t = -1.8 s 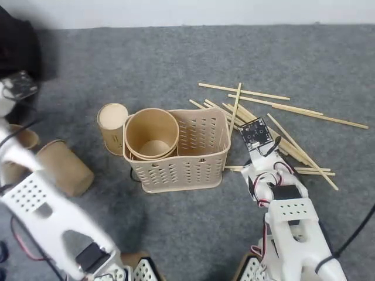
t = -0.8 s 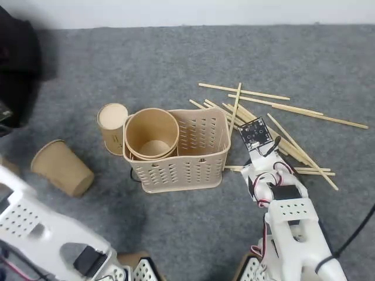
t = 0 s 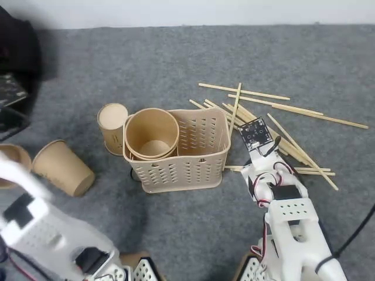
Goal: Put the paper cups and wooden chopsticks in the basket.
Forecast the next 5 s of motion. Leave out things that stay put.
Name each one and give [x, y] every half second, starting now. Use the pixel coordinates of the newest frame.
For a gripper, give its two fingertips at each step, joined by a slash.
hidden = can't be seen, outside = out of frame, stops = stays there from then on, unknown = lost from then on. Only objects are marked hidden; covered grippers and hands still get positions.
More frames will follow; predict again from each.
brown paper cup: [9, 167] [6, 208] [4, 204] [1, 193] [1, 187] [2, 185] [2, 184] [9, 173] [26, 148] [54, 119] [96, 103]
left gripper: [0, 170]/[3, 164] [0, 202]/[3, 198] [0, 206]/[5, 205] [0, 202]/[5, 203] [0, 195]/[5, 196] [0, 193]/[5, 194] [0, 188]/[4, 189] [4, 170]/[8, 170] [13, 137]/[18, 137] [33, 105]/[39, 105] [66, 88]/[73, 88]

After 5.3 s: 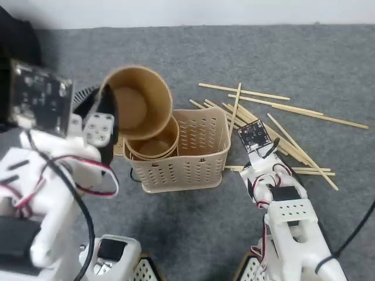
brown paper cup: [137, 104] [141, 117] [153, 118] [156, 119] [152, 122] [151, 129] stops
left gripper: [100, 86]/[108, 85] [107, 97]/[114, 97] [121, 99]/[128, 100] [125, 102]/[132, 102] [124, 106]/[131, 106] [122, 113]/[133, 113] [60, 105]/[91, 100] [36, 129]/[70, 124] [48, 162]/[79, 156] [55, 170]/[86, 163] [57, 170]/[88, 162]
right gripper: [248, 162]/[266, 156] [252, 132]/[271, 123] [239, 119]/[262, 104] [208, 115]/[230, 92] [171, 115]/[188, 89] [156, 121]/[173, 96] [204, 115]/[222, 95] [262, 120]/[280, 105] [289, 138]/[308, 124] [293, 150]/[313, 136] [294, 156]/[315, 142]

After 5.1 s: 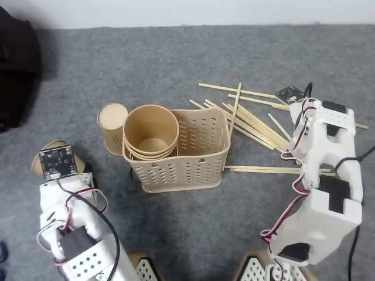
wooden chopstick: [303, 152] [298, 151] [296, 150] [295, 148] [289, 144] [288, 143] [285, 140] [284, 140] [282, 139] stops
right gripper: [294, 157]/[315, 143] [291, 155]/[311, 142] [287, 154]/[307, 140] [284, 151]/[302, 140] [285, 146]/[297, 138] [287, 148]/[300, 137] [285, 155]/[302, 141] [283, 149]/[299, 136] [276, 149]/[291, 134] [273, 147]/[286, 133] [273, 142]/[282, 134]

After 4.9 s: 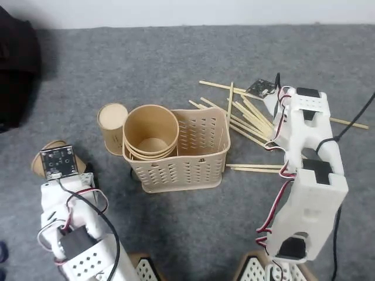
wooden chopstick: [280, 137] [279, 136] [281, 138] [283, 136] [285, 133] [288, 131] [291, 133] [294, 133] [294, 133] [293, 133] [295, 130]
wooden chopstick: [267, 129] [265, 128] [265, 128] [267, 127] [269, 127] [271, 126] [271, 126] [271, 126] [271, 126] [270, 124] [268, 115]
wooden chopstick: [274, 130] [273, 133] [273, 132] [276, 130] [279, 129] [282, 129] [286, 132] [289, 135] stops
right gripper: [273, 143]/[282, 133] [274, 139]/[280, 134] [273, 140]/[280, 135] [277, 136]/[286, 129] [281, 132]/[291, 123] [284, 129]/[296, 119] [288, 132]/[299, 121] [290, 135]/[301, 123] [287, 138]/[297, 126] [287, 138]/[294, 129] [292, 132]/[296, 127]

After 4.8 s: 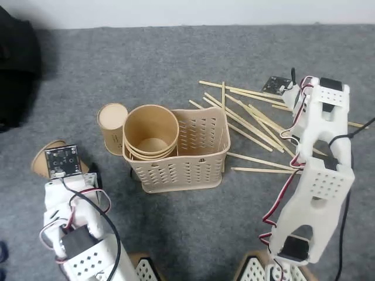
wooden chopstick: [291, 133] [301, 125] [285, 86] [259, 57] [203, 68] [196, 97] [197, 121] [197, 124] [184, 131] stops
wooden chopstick: [268, 122] [270, 105] [270, 63] [256, 30] [200, 40] [190, 62] [183, 88] [185, 91] [187, 130] stops
right gripper: [288, 136]/[292, 131] [298, 125]/[302, 121] [279, 82]/[287, 79] [251, 50]/[262, 47] [197, 67]/[208, 63] [194, 108]/[203, 104] [197, 132]/[206, 128] [197, 130]/[207, 124] [197, 130]/[209, 120] [245, 112]/[257, 102] [292, 94]/[306, 84]

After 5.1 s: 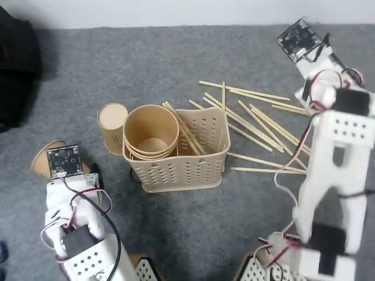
wooden chopstick: [277, 103] [276, 104] [276, 104] [276, 105] [276, 105] [276, 106] [276, 105] [285, 86] [300, 39] [273, 32] [246, 26]
wooden chopstick: [320, 117] [320, 117] [320, 117] [319, 118] [318, 119] [317, 119] [317, 119] [321, 109] [317, 74] [285, 70] [253, 65]
right gripper: [302, 91]/[315, 81] [302, 100]/[312, 90] [301, 110]/[310, 99] [301, 119]/[307, 108] [298, 119]/[303, 108] [295, 118]/[299, 108] [295, 114]/[298, 110] [301, 99]/[305, 96] [307, 60]/[312, 57] [276, 52]/[283, 50] [245, 44]/[253, 42]

